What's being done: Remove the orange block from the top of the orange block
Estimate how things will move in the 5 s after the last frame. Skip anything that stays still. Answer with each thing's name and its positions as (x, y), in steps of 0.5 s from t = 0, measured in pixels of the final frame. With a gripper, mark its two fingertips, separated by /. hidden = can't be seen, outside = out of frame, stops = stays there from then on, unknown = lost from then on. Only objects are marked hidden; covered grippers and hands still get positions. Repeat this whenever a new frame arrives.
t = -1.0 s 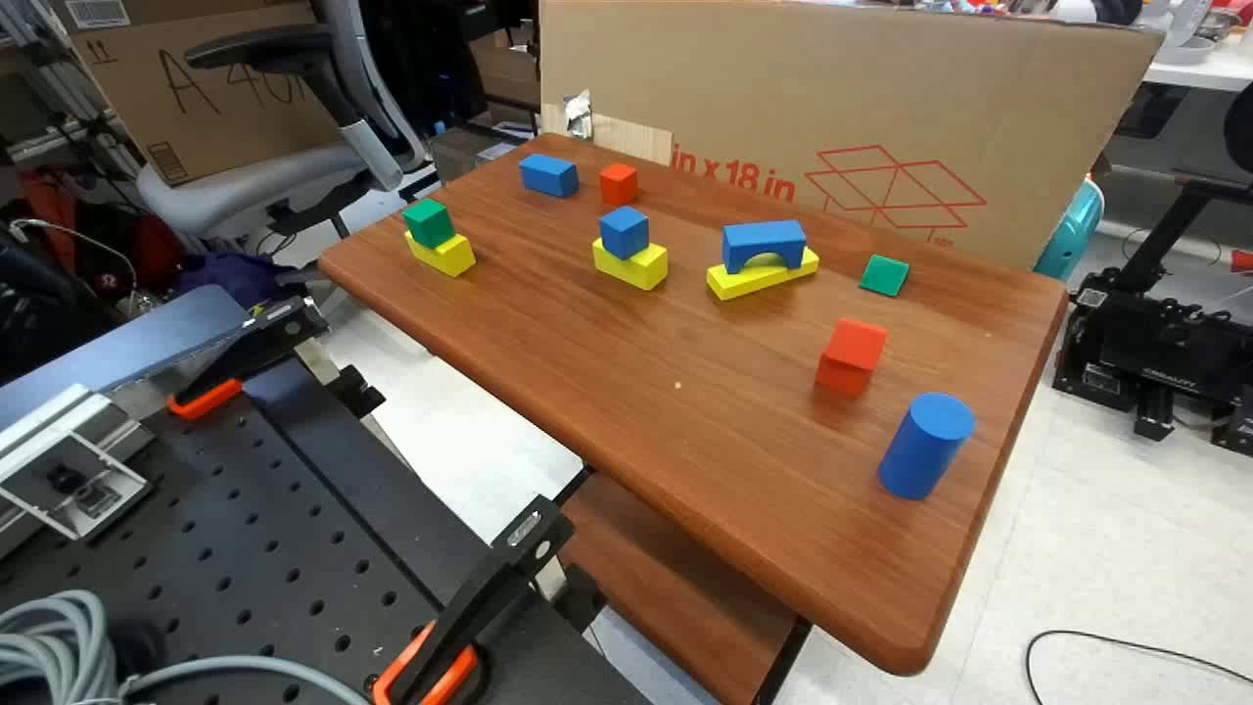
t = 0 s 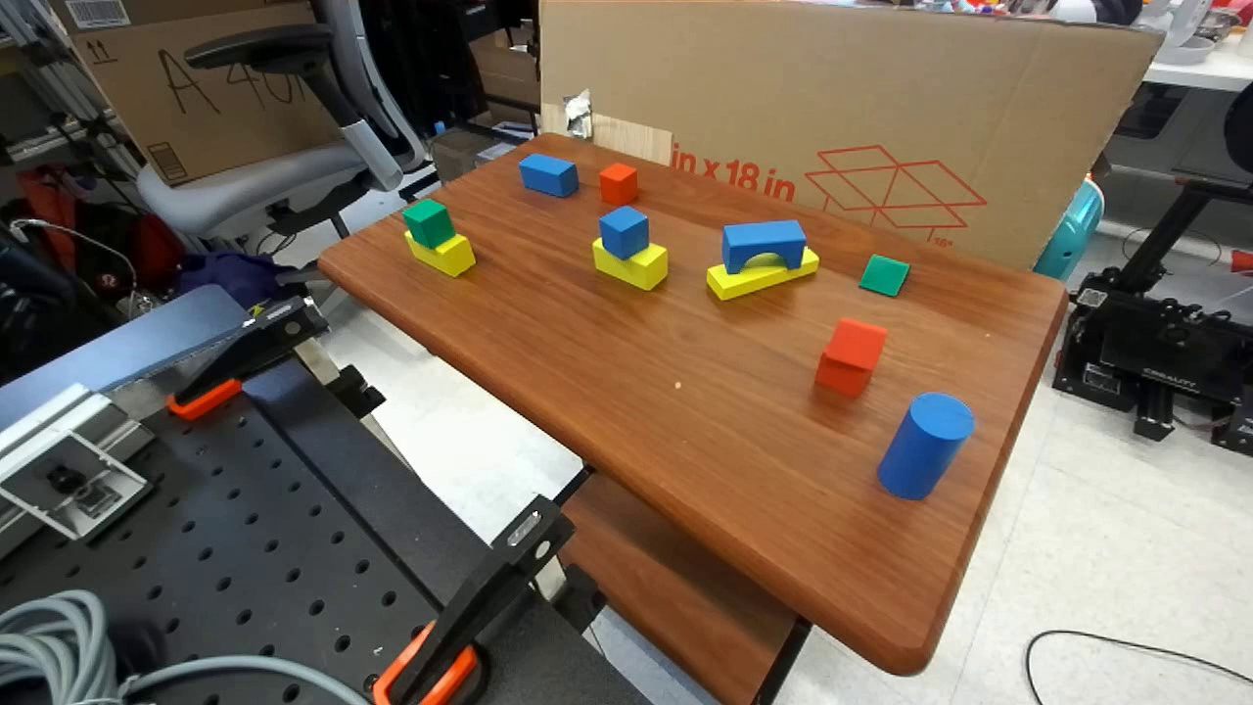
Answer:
robot gripper: outside outside outside outside outside (637, 205)/(829, 303) (693, 249)/(878, 345) (748, 293)/(926, 387) (793, 317)/(964, 406) (801, 323)/(960, 402) (791, 309)/(933, 373)

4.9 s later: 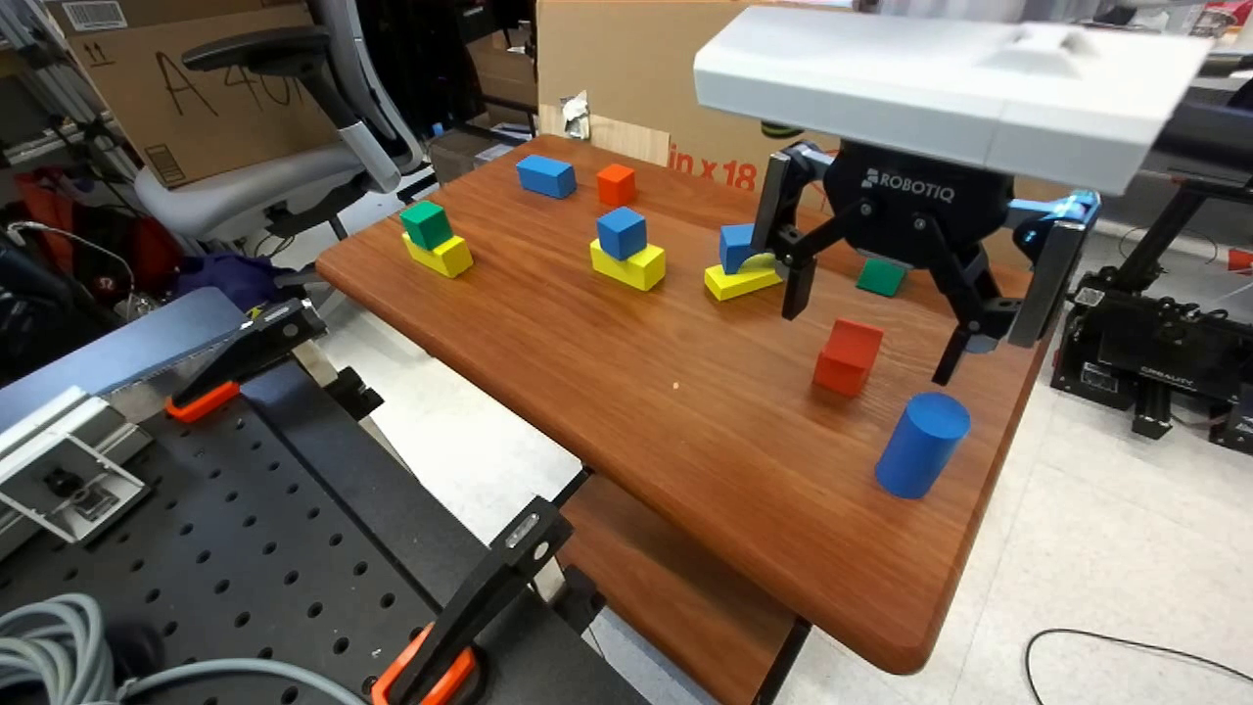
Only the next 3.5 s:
orange triangular block: (854, 345) (827, 305) (801, 266) (765, 246) (691, 300) (663, 337) (665, 363) (667, 390)
robot gripper: (793, 313)/(940, 380) (782, 280)/(892, 328) (771, 248)/(845, 276) (748, 232)/(792, 246) (678, 284)/(720, 303) (655, 286)/(714, 306) (663, 254)/(753, 275) (671, 222)/(792, 243)

